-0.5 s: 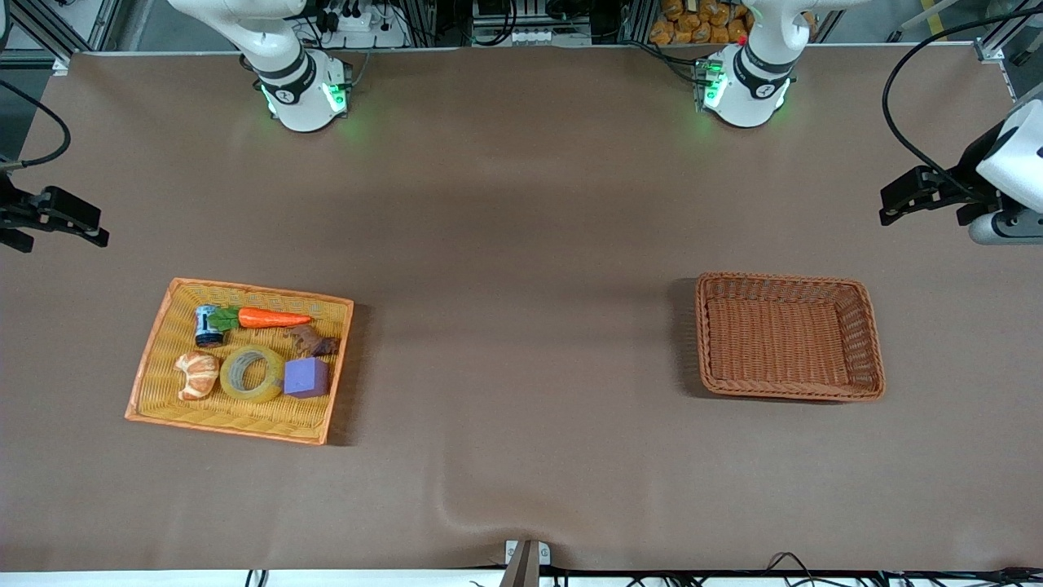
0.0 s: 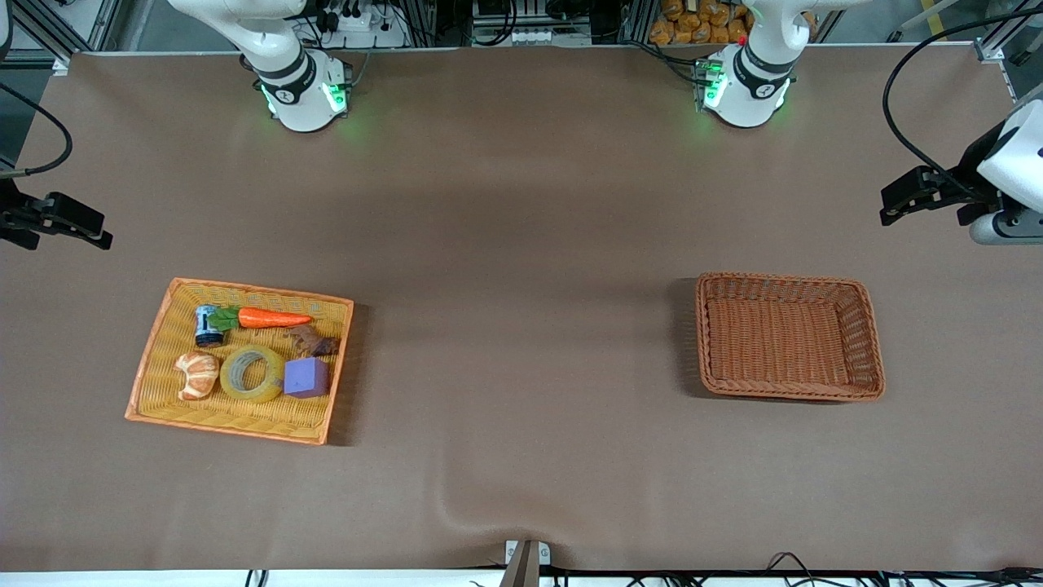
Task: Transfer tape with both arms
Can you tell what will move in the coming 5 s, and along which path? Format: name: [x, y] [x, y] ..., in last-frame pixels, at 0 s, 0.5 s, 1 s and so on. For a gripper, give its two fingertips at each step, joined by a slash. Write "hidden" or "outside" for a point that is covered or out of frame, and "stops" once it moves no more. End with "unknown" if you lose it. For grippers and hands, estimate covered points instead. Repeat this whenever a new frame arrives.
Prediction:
yellow tape roll: [253, 373] [253, 373] [253, 373] [253, 373] [249, 375] [279, 371] [387, 356] [494, 340] [526, 335] stops
robot's left gripper: [886, 221]/[957, 219] [882, 222]/[951, 220] [878, 223]/[947, 221] [877, 224]/[946, 221] [876, 225]/[944, 222] [875, 225]/[944, 223] [875, 226]/[944, 223] [874, 226]/[943, 224] [874, 227]/[942, 224] [825, 247]/[890, 244] [624, 299]/[676, 285]
robot's right gripper: [39, 243]/[107, 243] [71, 277]/[134, 275] [192, 350]/[241, 335] [244, 376]/[283, 353] [267, 368]/[276, 362] [250, 366]/[260, 360] [414, 329]/[426, 324] [548, 324]/[558, 321] [526, 338]/[555, 332] [352, 362]/[404, 356] [205, 310]/[259, 309]

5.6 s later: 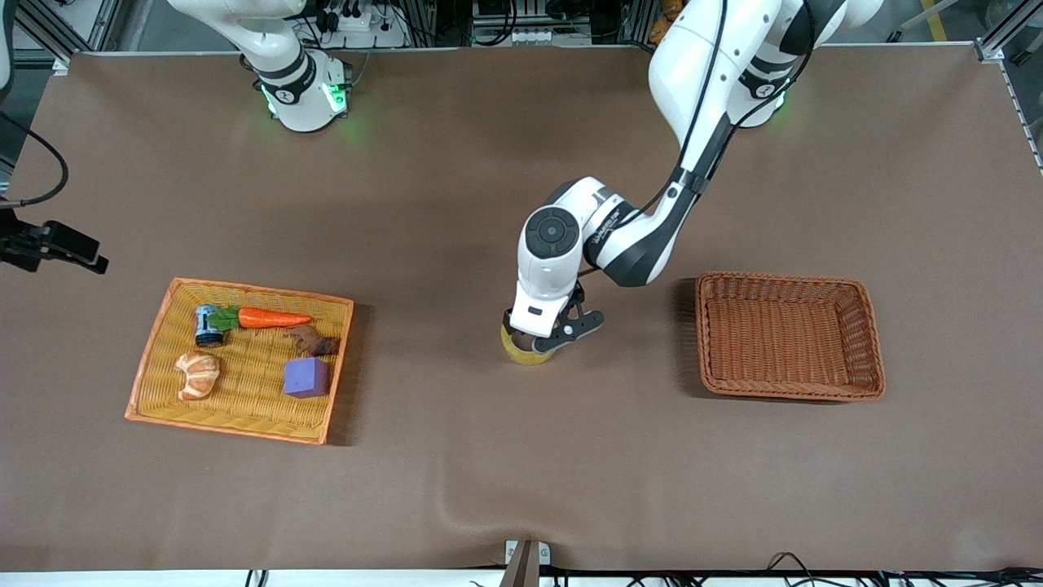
yellow tape roll: [530, 334] [530, 334] [586, 338] [644, 342] [701, 345] [777, 338] [793, 338] stops
robot's left gripper: [522, 330]/[562, 311] [529, 334]/[567, 315] [543, 330]/[560, 322] [575, 338]/[584, 333] [715, 341]/[726, 336] [813, 336]/[824, 334] [810, 341]/[828, 340] [843, 331]/[898, 329] [894, 258]/[963, 257] [891, 221]/[963, 222] [889, 229]/[960, 230]
robot's right gripper: [40, 266]/[103, 267] [23, 238]/[90, 239] [23, 239]/[90, 240] [26, 238]/[91, 242] [29, 239]/[94, 243] stops

